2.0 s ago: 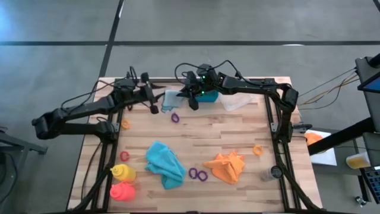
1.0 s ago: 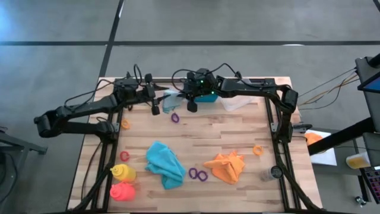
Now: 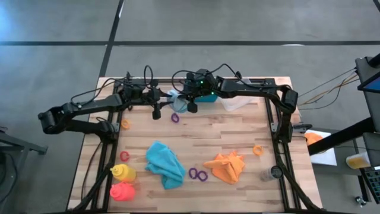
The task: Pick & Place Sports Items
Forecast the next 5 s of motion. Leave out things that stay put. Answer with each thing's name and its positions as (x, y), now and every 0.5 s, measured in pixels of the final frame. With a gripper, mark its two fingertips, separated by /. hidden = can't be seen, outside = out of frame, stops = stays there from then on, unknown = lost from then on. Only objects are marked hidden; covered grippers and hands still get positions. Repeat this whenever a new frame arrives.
light blue cloth: (178, 101) (178, 101) (178, 102) (178, 102) (178, 101) (177, 101) (173, 100) (166, 93) (162, 95) (159, 97) (159, 97)
robot's left gripper: (172, 97)/(173, 103) (172, 98)/(173, 100) (172, 99)/(173, 101) (172, 98)/(173, 100) (172, 98)/(172, 100) (172, 98)/(172, 98) (168, 95)/(168, 95) (159, 87)/(159, 88) (154, 88)/(155, 90) (161, 88)/(161, 89) (151, 93)/(151, 93)
robot's right gripper: (177, 96)/(177, 95) (177, 95)/(177, 95) (177, 95)/(177, 95) (177, 95)/(177, 95) (177, 95)/(177, 95) (177, 96)/(177, 95) (177, 98)/(178, 89) (182, 102)/(181, 91) (182, 106)/(181, 95) stops

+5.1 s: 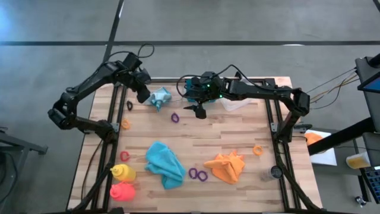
robot's left gripper: (149, 93)/(149, 94) (155, 98)/(155, 98) (165, 97)/(165, 97) (170, 90)/(170, 91) (167, 98)/(167, 98) (169, 99)/(169, 99) (168, 102)/(168, 102) (166, 93)/(166, 93) (157, 86)/(157, 86) (158, 101)/(158, 101) (158, 104)/(159, 104)
robot's right gripper: (183, 108)/(182, 97) (183, 108)/(182, 97) (183, 108)/(182, 97) (183, 109)/(182, 98) (184, 109)/(183, 98) (184, 109)/(183, 98) (184, 109)/(183, 98) (184, 109)/(183, 98) (191, 122)/(187, 112) (182, 124)/(181, 114) (176, 125)/(178, 116)

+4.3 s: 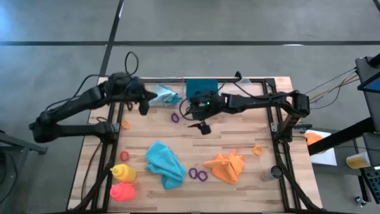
purple hair tie: (175, 118) (175, 118) (175, 118) (175, 118) (182, 115) (194, 102) (198, 95) (198, 95) hidden (198, 95) (198, 95)
robot's left gripper: (157, 96)/(157, 96) (158, 103)/(158, 104) (159, 107)/(159, 107) (159, 108)/(159, 108) (162, 110)/(162, 110) (163, 111)/(163, 111) (163, 111)/(163, 111) (152, 112)/(152, 112) (127, 152)/(127, 152) (133, 156)/(133, 157) (133, 158)/(131, 161)
robot's right gripper: (187, 126)/(184, 116) (178, 127)/(178, 117) (175, 124)/(178, 115) (177, 122)/(179, 118) (187, 117)/(187, 116) (205, 92)/(206, 92) (203, 92)/(206, 87) (197, 100)/(201, 89) (188, 113)/(189, 101) (183, 124)/(184, 111) (178, 138)/(178, 125)

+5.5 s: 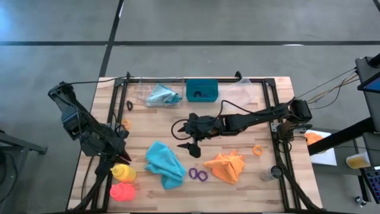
robot's left gripper: (131, 161)/(129, 164) (131, 162)/(129, 165) (133, 159)/(132, 163) (137, 153)/(129, 169) (138, 151)/(129, 169) (128, 158)/(122, 174) (120, 158)/(118, 173) (121, 159)/(119, 176) stops

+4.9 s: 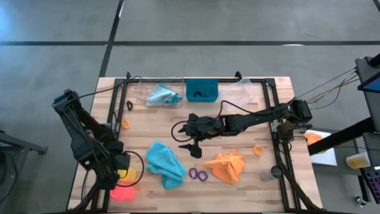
yellow bottle: (123, 175) (123, 175) (123, 175) (135, 163) (146, 151) (158, 145) (168, 141) (171, 138) stops
robot's left gripper: (122, 160)/(119, 178) (120, 161)/(118, 178) (120, 165)/(119, 175) (119, 163)/(118, 173) (136, 148)/(134, 158) (154, 136)/(154, 147) (160, 136)/(161, 146) (163, 134)/(164, 144) (167, 135)/(167, 145) stops
robot's right gripper: (178, 146)/(178, 132) (178, 146)/(178, 132) (178, 146)/(178, 132) (179, 148)/(178, 134) (174, 152)/(172, 137) (171, 150)/(168, 134) (169, 144)/(167, 129) stops

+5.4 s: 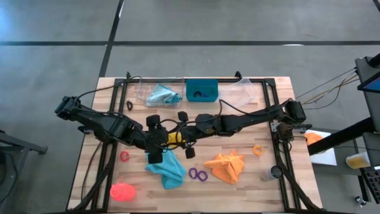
yellow bottle: (173, 140) (172, 141) (173, 140) (174, 139) (174, 139) (174, 140) (175, 139) (191, 128) (218, 104) (230, 86) (229, 83)
robot's left gripper: (168, 134)/(169, 144) (168, 135)/(168, 145) (168, 135)/(168, 144) (168, 134)/(169, 144) (168, 134)/(169, 144) (168, 134)/(169, 145) (168, 132)/(168, 146) (156, 120)/(157, 135) (158, 117)/(159, 131) (159, 108)/(161, 122) (164, 112)/(166, 125)
robot's right gripper: (167, 142)/(166, 134) (167, 138)/(167, 138) (175, 142)/(174, 129) (175, 147)/(173, 130) (172, 147)/(170, 130) (172, 146)/(170, 134) (172, 146)/(170, 134) (185, 137)/(184, 125) (218, 109)/(221, 97) (224, 84)/(230, 76) (223, 84)/(230, 78)

